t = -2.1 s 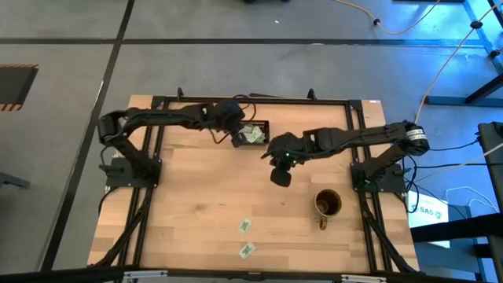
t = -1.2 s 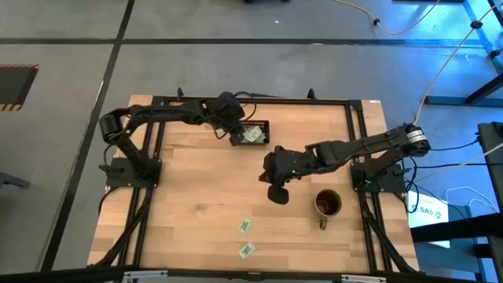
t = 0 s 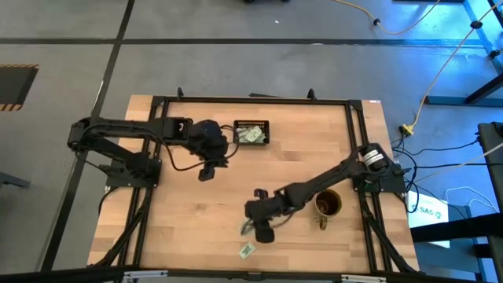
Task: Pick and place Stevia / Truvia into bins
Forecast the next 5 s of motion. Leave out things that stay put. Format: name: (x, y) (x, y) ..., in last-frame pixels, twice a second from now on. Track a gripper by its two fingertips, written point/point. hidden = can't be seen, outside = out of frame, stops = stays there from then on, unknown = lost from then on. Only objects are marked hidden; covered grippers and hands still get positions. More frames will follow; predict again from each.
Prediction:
robot's left gripper: (228, 163)/(228, 166) (226, 174)/(225, 177) stops
robot's right gripper: (249, 224)/(248, 216) (250, 223)/(250, 218) (250, 225)/(249, 221) (249, 228)/(248, 224) (251, 224)/(251, 223) (251, 223)/(251, 222) (252, 225)/(252, 224) (250, 226)/(250, 225) (249, 228)/(248, 227) stops

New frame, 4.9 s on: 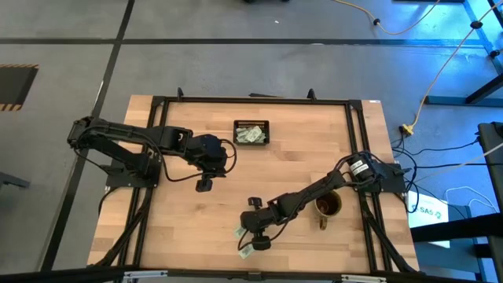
light green sweetener packet: (240, 231) (241, 232) (244, 228) (245, 225) (248, 207) (252, 152) (249, 136) stops
robot's left gripper: (226, 173)/(226, 176) (226, 173)/(226, 176) (226, 171)/(226, 174) (226, 171)/(226, 174) (226, 172)/(225, 175) (214, 179)/(214, 182) (214, 181)/(214, 184) (215, 179)/(214, 182) (217, 177)/(216, 180) (220, 178)/(220, 181) (221, 178)/(220, 181)
robot's right gripper: (247, 230)/(247, 229) (247, 233)/(246, 228) (251, 226)/(251, 222) (252, 224)/(252, 223) (250, 211)/(250, 210) (259, 158)/(259, 158) (260, 134)/(260, 134) (254, 136)/(254, 135) stops

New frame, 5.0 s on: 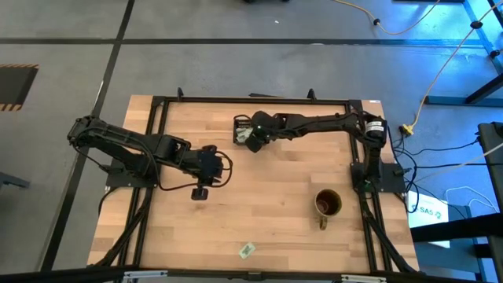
light green sweetener packet: (247, 251) (247, 251) (247, 251) (247, 251) (247, 251) (249, 228) (253, 190) (257, 153) (253, 130) stops
robot's left gripper: (221, 178)/(220, 181) (238, 182)/(237, 186) (250, 220)/(247, 226) (255, 241)/(253, 246) (250, 240)/(248, 245) (246, 240)/(246, 242) (250, 229)/(250, 229) (258, 161)/(258, 161) (248, 118)/(248, 118) (247, 128)/(247, 128) (247, 124)/(248, 127)
robot's right gripper: (255, 134)/(257, 132) (254, 152)/(255, 149) (280, 168)/(281, 165) (284, 170)/(285, 167) (284, 171)/(285, 167) (285, 171)/(286, 167) (285, 171)/(286, 168) (285, 169)/(286, 166) (285, 157)/(287, 154) (285, 149)/(287, 147) (286, 149)/(288, 147)

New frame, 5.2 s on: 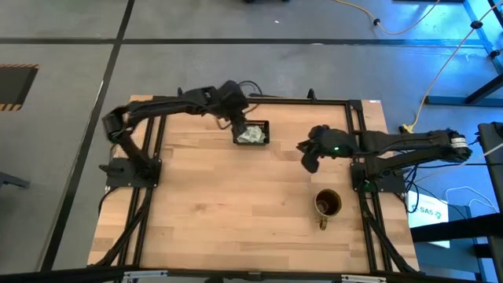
robot's left gripper: (245, 117)/(246, 120) (223, 116)/(225, 119) (206, 122)/(207, 124) (198, 125)/(199, 126) (195, 128)/(196, 129) stops
robot's right gripper: (296, 149)/(297, 146) (309, 145)/(310, 142) (316, 145)/(317, 142) stops

